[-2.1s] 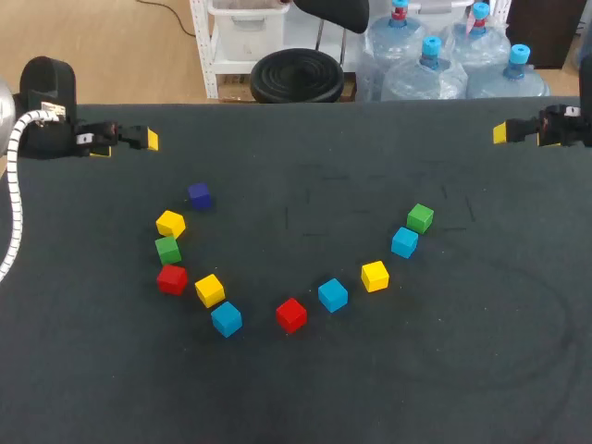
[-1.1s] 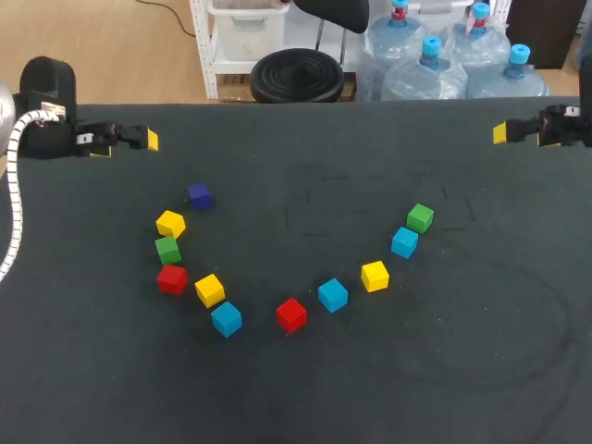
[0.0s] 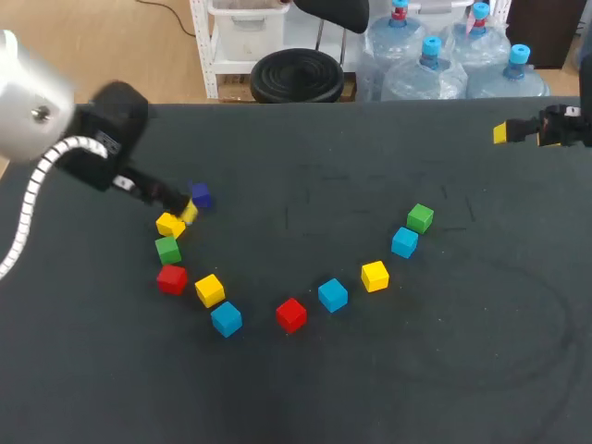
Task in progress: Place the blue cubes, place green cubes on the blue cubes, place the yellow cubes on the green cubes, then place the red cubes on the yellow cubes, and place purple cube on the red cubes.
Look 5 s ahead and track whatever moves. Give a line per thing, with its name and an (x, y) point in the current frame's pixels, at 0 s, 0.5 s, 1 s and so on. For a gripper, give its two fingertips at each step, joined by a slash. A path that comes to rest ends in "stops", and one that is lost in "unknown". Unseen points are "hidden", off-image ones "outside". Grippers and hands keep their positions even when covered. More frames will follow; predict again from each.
robot's left gripper: (143, 190)/(186, 210) (163, 210)/(200, 228) (170, 215)/(189, 225) (168, 215)/(191, 226) (161, 211)/(198, 230) (163, 212)/(197, 229) (175, 218)/(184, 223) (162, 212)/(198, 230) (193, 226)/(231, 260) (192, 287)/(240, 312) (205, 299)/(249, 324)

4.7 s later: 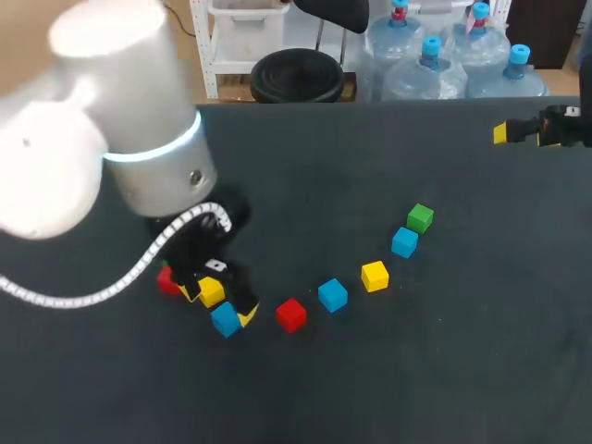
light blue cube: (227, 319) (227, 319) (227, 319) (227, 319) (227, 319) (227, 319) (227, 319) (229, 304) (231, 289) (233, 231) (237, 212)
robot's left gripper: (195, 296)/(242, 319) (205, 307)/(248, 331) (214, 301)/(255, 328) (205, 303)/(245, 330) (204, 311)/(245, 341) (215, 308)/(255, 341) (215, 309)/(254, 342) (226, 322)/(239, 333) (230, 292)/(242, 304) (218, 217)/(228, 232) (230, 199)/(239, 213)

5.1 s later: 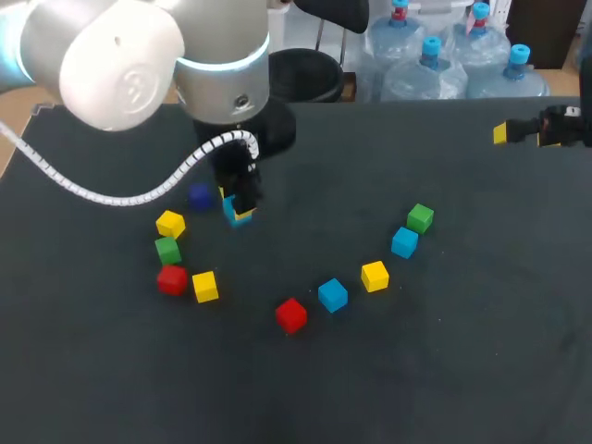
light blue cube: (238, 211) (262, 193) (286, 207) (293, 217) (291, 215) (290, 218) (295, 222) stops
robot's left gripper: (231, 199)/(239, 213) (258, 181)/(262, 197) (288, 192)/(292, 206) (291, 207)/(294, 221) (288, 206)/(290, 220) (287, 210)/(288, 223) (294, 210)/(295, 223) (294, 216)/(296, 230) (287, 199)/(296, 235) (257, 210)/(281, 249) (216, 213)/(253, 255)

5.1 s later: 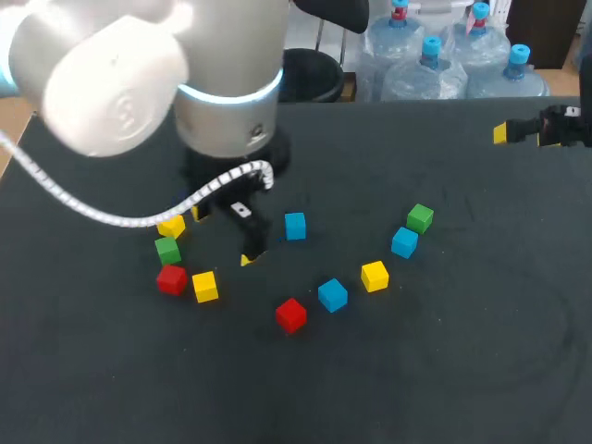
robot's left gripper: (206, 215)/(246, 256) (177, 228)/(222, 266) (127, 233)/(179, 263) (83, 274)/(140, 304) stops
robot's right gripper: (498, 139)/(539, 142) (498, 139)/(539, 142) (498, 139)/(539, 142) (498, 139)/(539, 142) (461, 178)/(498, 169) (413, 216)/(442, 200) (413, 213)/(437, 200) (330, 250)/(344, 219) (351, 275)/(339, 234) (350, 276)/(315, 238) (360, 309)/(327, 275)

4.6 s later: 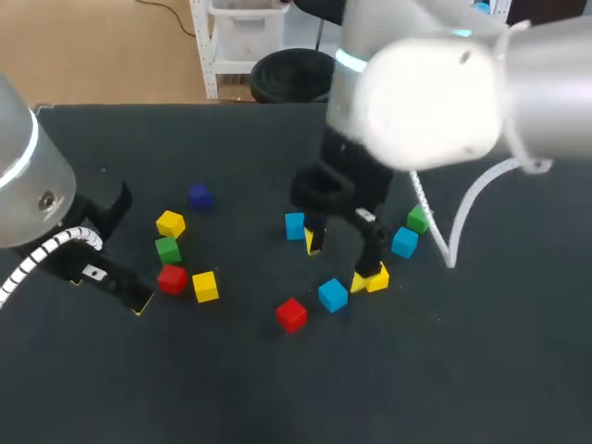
light blue cube: (333, 295) (333, 295) (333, 295) (333, 295) (333, 295) (333, 295) (333, 295) (336, 299) (339, 287) (342, 256) (345, 243)
robot's right gripper: (353, 285)/(314, 249) (364, 311)/(331, 277) (366, 313)/(325, 279) (359, 314)/(322, 283) (356, 312)/(319, 281) (352, 312)/(318, 280) (358, 321)/(324, 287) (346, 311)/(332, 297) (342, 303)/(331, 290) (347, 256)/(339, 242) (348, 249)/(339, 235)

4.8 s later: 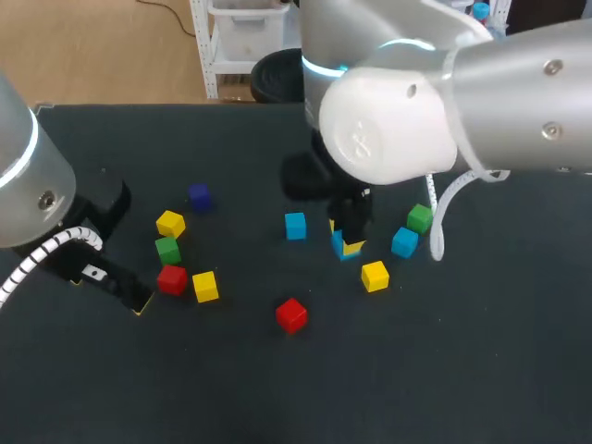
light blue cube: (346, 244) (344, 241) (342, 238) (337, 234) (330, 230) (327, 228) (323, 227) stops
robot's right gripper: (350, 251)/(341, 237) (342, 251)/(335, 237) (348, 249)/(342, 237) (341, 239)/(335, 227) (330, 236)/(323, 224) (331, 234)/(325, 222) (325, 232)/(319, 221) (325, 232)/(319, 221) (323, 230)/(318, 219) (325, 234)/(317, 219) (334, 231)/(320, 200)

